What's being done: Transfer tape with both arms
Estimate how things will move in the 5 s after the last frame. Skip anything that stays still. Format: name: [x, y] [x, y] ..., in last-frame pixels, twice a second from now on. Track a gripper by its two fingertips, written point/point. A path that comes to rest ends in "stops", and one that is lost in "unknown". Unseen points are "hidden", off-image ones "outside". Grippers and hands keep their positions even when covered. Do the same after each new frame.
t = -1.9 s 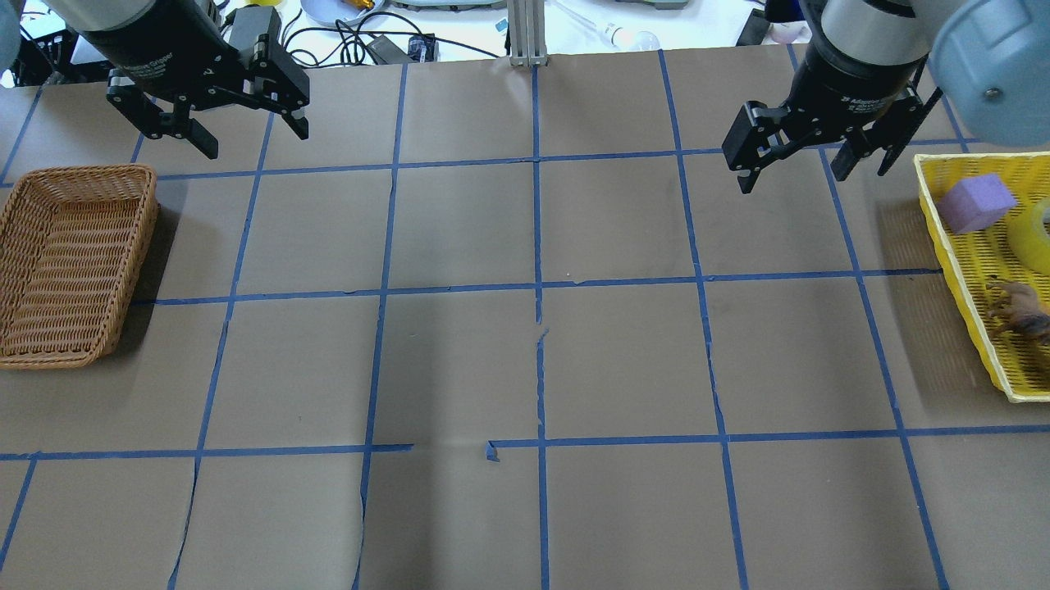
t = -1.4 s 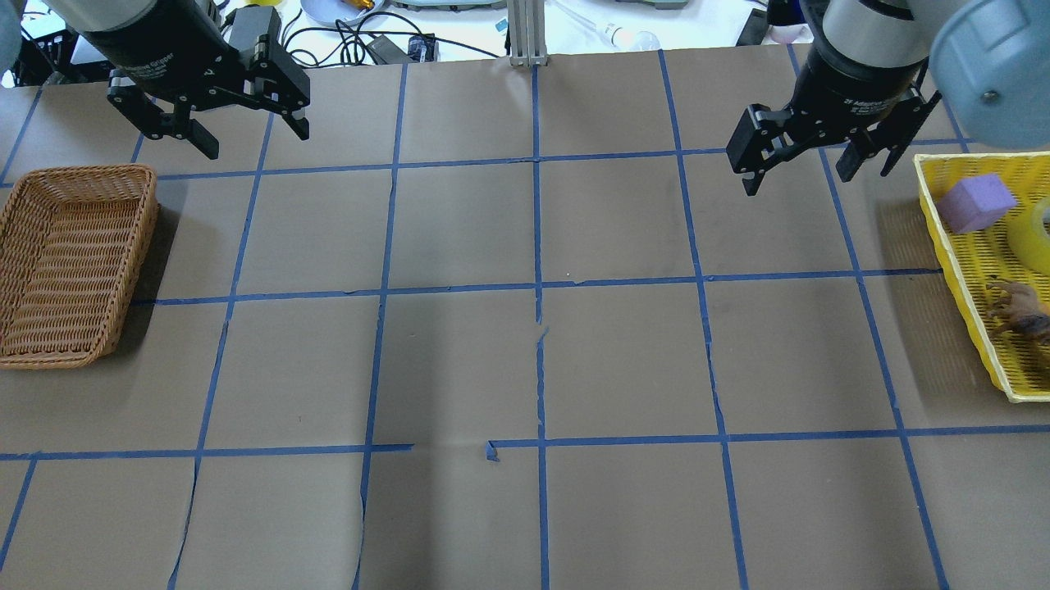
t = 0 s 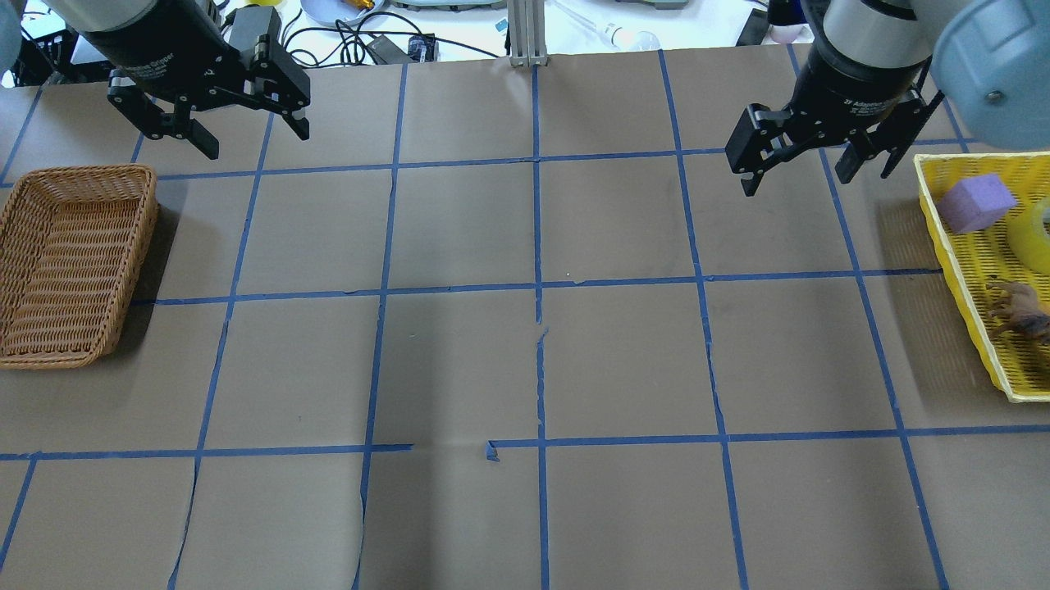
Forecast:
robot's right gripper: [751, 188]/[839, 177] [751, 190]/[839, 178] [748, 195]/[836, 184] [761, 198]/[849, 185] [830, 189]/[918, 174] [977, 193]/[1042, 156] outside outside outside outside outside

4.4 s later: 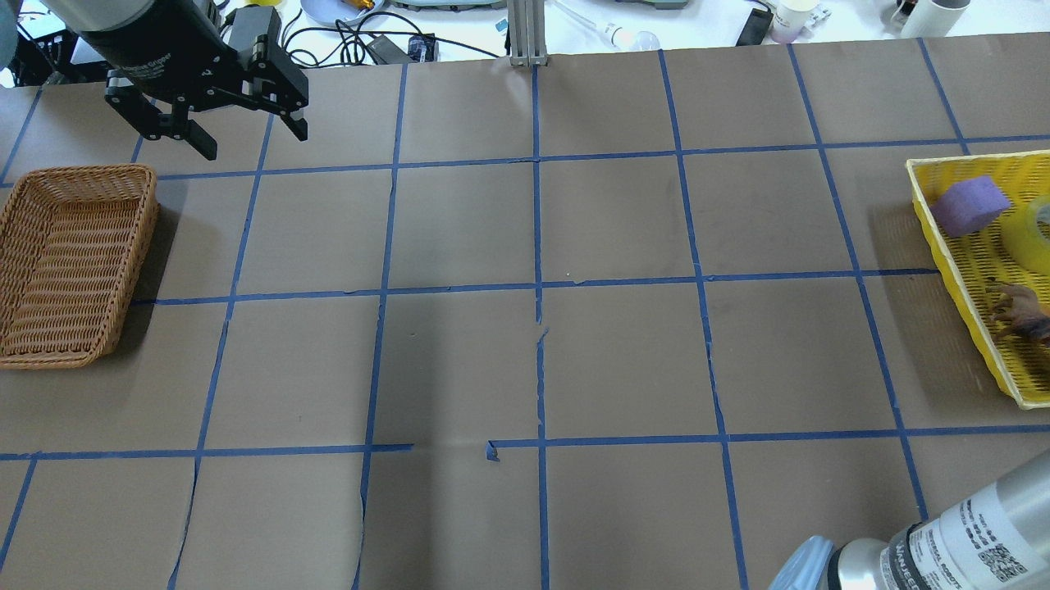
yellow tape roll: [1037, 234] [1035, 233] [1035, 233] [1035, 233] [1036, 233] [1040, 234] hidden hidden [715, 195] [614, 262] [545, 310]
robot's right gripper: outside outside outside outside outside outside outside [942, 152]/[958, 146] [656, 182]/[671, 182] [534, 259]/[548, 262] [504, 299]/[517, 303]

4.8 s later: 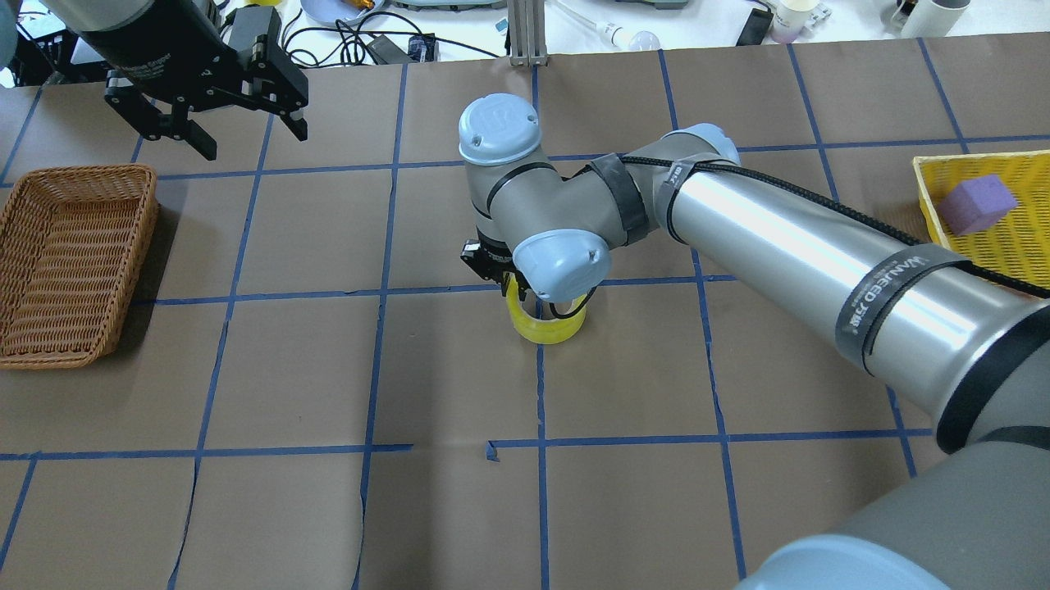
yellow tape roll: [546, 306] [541, 317] [536, 328] [536, 328] [536, 328] [536, 328] [536, 328] [536, 328] [531, 323] [511, 304] [411, 239]
robot's left gripper: [218, 153]/[301, 134] [217, 153]/[300, 134] [216, 152]/[300, 133] [220, 154]/[303, 136] [274, 170]/[349, 154] [429, 253]/[496, 242] [462, 303]/[523, 295] [467, 333]/[518, 327] [480, 334]/[513, 331] [484, 320]/[498, 319] [385, 244]/[400, 242]
robot's right gripper: [512, 290]/[525, 293] [498, 310]/[511, 314] [503, 308]/[523, 313] [524, 245]/[584, 264] [673, 198]/[747, 207] [763, 185]/[847, 177] [754, 201]/[841, 191] [754, 198]/[844, 186] [742, 198]/[832, 186] [732, 200]/[821, 187] [732, 200]/[822, 187]

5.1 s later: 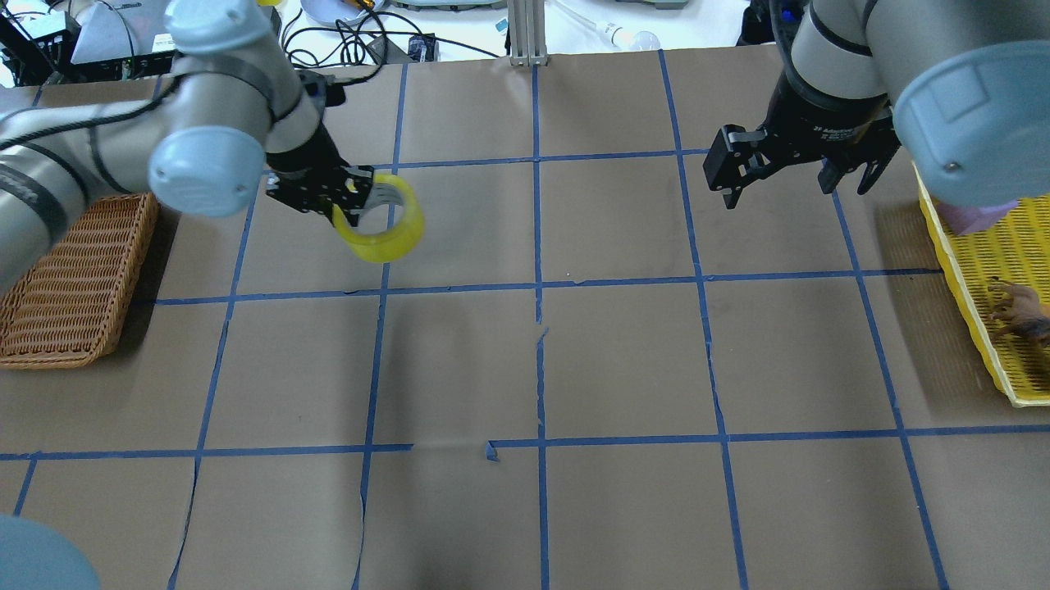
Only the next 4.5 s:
yellow tape roll: [377, 218] [219, 208] [128, 216] [66, 229] [68, 246] [72, 249] stops
robot's left gripper: [343, 224]/[357, 223] [177, 205]/[191, 205] [70, 205]/[83, 208] [30, 217]/[41, 220] [32, 233]/[46, 236] [21, 209]/[60, 217] [98, 151]/[159, 153] [206, 141]/[283, 128] [247, 186]/[328, 171] [244, 191]/[327, 176]

